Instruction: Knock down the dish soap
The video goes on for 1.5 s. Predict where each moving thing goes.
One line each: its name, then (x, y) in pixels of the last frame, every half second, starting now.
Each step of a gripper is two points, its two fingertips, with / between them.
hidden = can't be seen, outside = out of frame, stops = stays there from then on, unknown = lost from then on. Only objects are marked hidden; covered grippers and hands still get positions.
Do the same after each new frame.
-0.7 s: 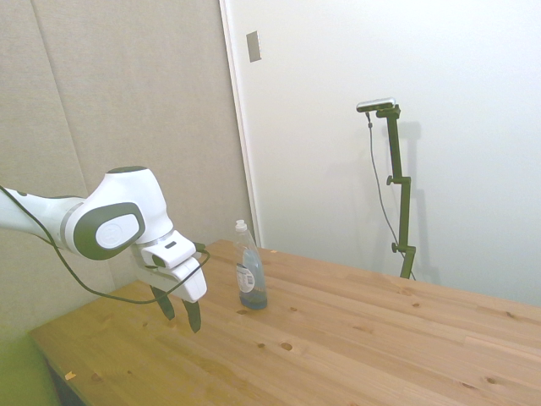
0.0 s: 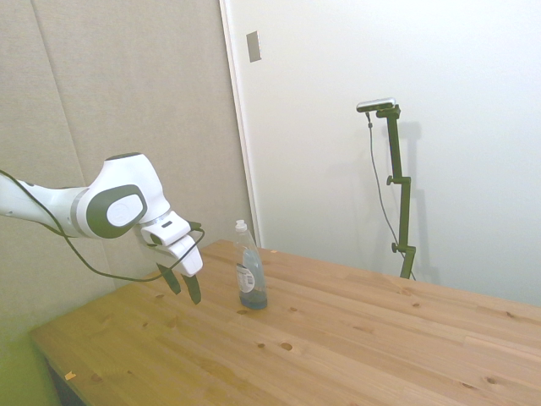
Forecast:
gripper: (196, 299)/(178, 289) (212, 282)/(202, 276) (229, 270)/(225, 269) (252, 256)/(252, 256)

